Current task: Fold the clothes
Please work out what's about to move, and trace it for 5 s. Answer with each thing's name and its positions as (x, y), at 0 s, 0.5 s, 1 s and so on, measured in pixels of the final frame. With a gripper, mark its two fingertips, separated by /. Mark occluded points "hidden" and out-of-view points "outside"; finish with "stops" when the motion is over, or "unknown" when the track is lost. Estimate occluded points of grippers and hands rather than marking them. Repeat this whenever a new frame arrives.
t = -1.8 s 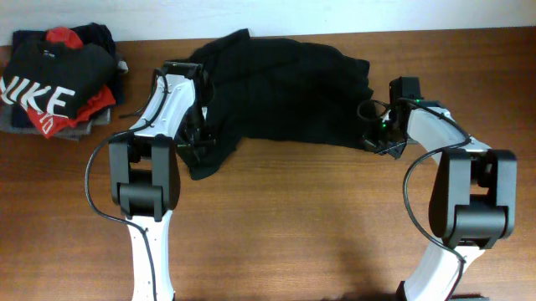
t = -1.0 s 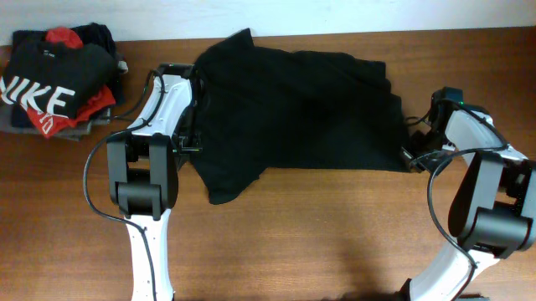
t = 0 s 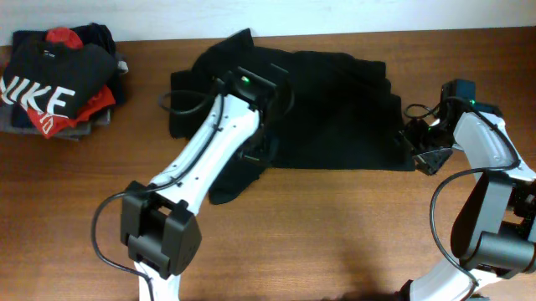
robot's left gripper: (217, 153)/(257, 164) (217, 161)/(252, 170) (147, 161)/(188, 153) (139, 166)/(177, 152) stops
robot's right gripper: (393, 144)/(413, 165) (346, 141)/(362, 156) (300, 153)/(319, 164) (259, 174)/(277, 180) (245, 181)/(265, 186) (243, 180)/(264, 184) (242, 178)/(261, 183) (242, 173)/(256, 177) (252, 179)/(252, 179) (243, 166)/(258, 169) (245, 173)/(279, 178)

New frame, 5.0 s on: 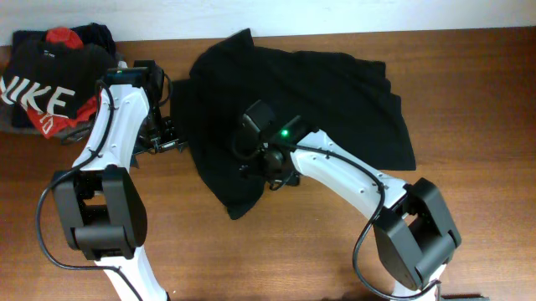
black t-shirt: (286, 118) (286, 118) (286, 118) (285, 118) (282, 123) (276, 134) stops
robot's left gripper: (140, 167)/(178, 152) (140, 167)/(178, 152) (140, 167)/(178, 152) (140, 167)/(178, 152) (140, 167)/(178, 152) (140, 167)/(178, 152) (147, 168)/(186, 153) (177, 165)/(216, 157) (186, 181)/(226, 175) (211, 170)/(220, 169) (219, 152)/(219, 152)
robot's right gripper: (245, 173)/(279, 178) (243, 191)/(273, 200) (235, 194)/(261, 205) (247, 198)/(250, 199) (227, 215)/(227, 215) (195, 210)/(229, 209) (260, 165)/(299, 173) (364, 143)/(398, 166) (397, 155)/(432, 179) (407, 173)/(407, 173) (380, 178)/(380, 178)

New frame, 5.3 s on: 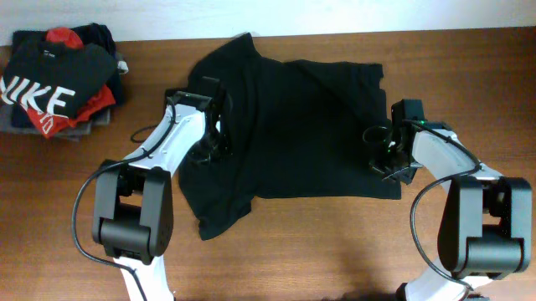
black t-shirt: (276, 134) (276, 134) (275, 140) (272, 146) (270, 153) (268, 156) stops
robot's left gripper: (217, 161)/(217, 161) (215, 176)/(215, 176) (212, 185)/(212, 185) (202, 209)/(202, 209) (191, 200)/(191, 200) (187, 136)/(205, 130) (204, 70)/(204, 70) (209, 96)/(209, 96) (199, 102)/(199, 102) (194, 105)/(194, 105) (176, 106)/(176, 106)
robot's right gripper: (380, 173)/(380, 173) (382, 178)/(382, 178) (384, 186)/(384, 186) (389, 202)/(389, 202) (398, 203)/(398, 203) (400, 78)/(415, 87) (369, 80)/(370, 80) (352, 95)/(352, 96) (346, 101)/(346, 102) (357, 105)/(357, 105) (368, 104)/(368, 104)

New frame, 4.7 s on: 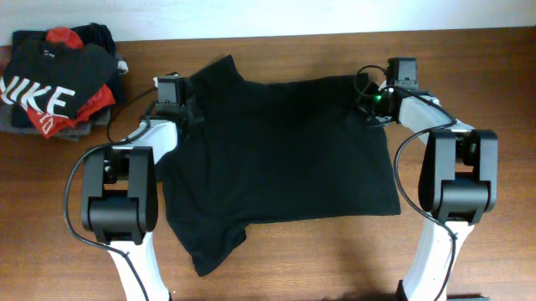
robot's left gripper: (187, 106)/(187, 106) (173, 106)/(173, 106) (178, 89)/(178, 89) (200, 70)/(200, 70) (206, 89)/(206, 89) stops
robot's right gripper: (362, 104)/(362, 104) (369, 103)/(369, 103) (371, 100)/(371, 100) (369, 71)/(369, 71) (360, 85)/(360, 85) (365, 85)/(365, 85) (369, 84)/(369, 84) (396, 83)/(396, 83) (363, 72)/(363, 72) (344, 76)/(344, 76) (350, 87)/(350, 87)

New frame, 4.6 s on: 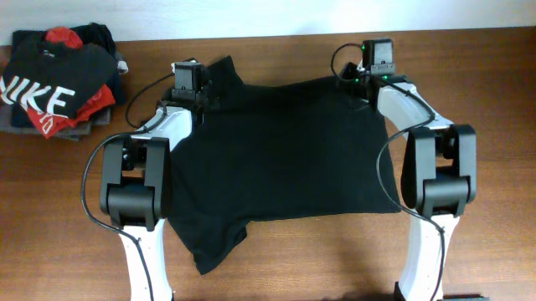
black t-shirt: (267, 155) (269, 154) (270, 152) (271, 151) (271, 152) (271, 152) (272, 153) (272, 154) (266, 161) (261, 166) (259, 166)
robot's left gripper: (206, 90)/(206, 90) (206, 90)/(206, 90) (207, 90)/(207, 90) (198, 84)/(201, 82) (183, 83)/(199, 77) (177, 117)/(201, 110) (192, 131)/(201, 129) (196, 132)/(201, 131) (188, 145)/(188, 145) (180, 152)/(180, 152) (177, 118)/(184, 115)
robot's right gripper: (345, 79)/(345, 80) (351, 87)/(351, 87) (362, 81)/(362, 81) (368, 84)/(368, 84) (387, 94)/(390, 97) (380, 114)/(407, 124) (378, 172)/(379, 172) (376, 189)/(376, 189) (376, 207)/(376, 207) (378, 217)/(378, 217) (379, 175)/(390, 183)

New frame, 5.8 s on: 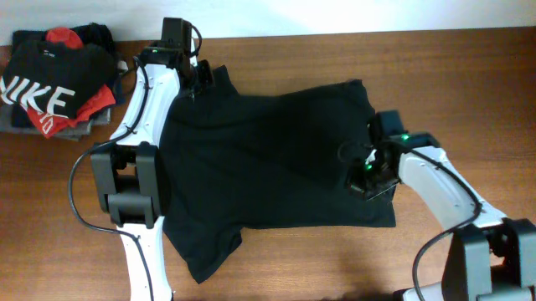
robot's left gripper: (198, 88)/(212, 83) (202, 85)/(216, 80) (209, 89)/(215, 87) (208, 89)/(208, 89) (196, 77)/(196, 77) (189, 69)/(196, 67) (188, 73)/(221, 64) (218, 101)/(251, 94) (215, 105)/(248, 98) stops
robot's right gripper: (353, 191)/(353, 191) (357, 198)/(357, 198) (357, 205)/(357, 205) (359, 209)/(359, 209) (366, 214)/(366, 214) (377, 215)/(377, 215) (377, 105)/(403, 118) (366, 91)/(366, 91) (356, 96)/(356, 96) (365, 97)/(366, 97) (375, 90)/(375, 90)

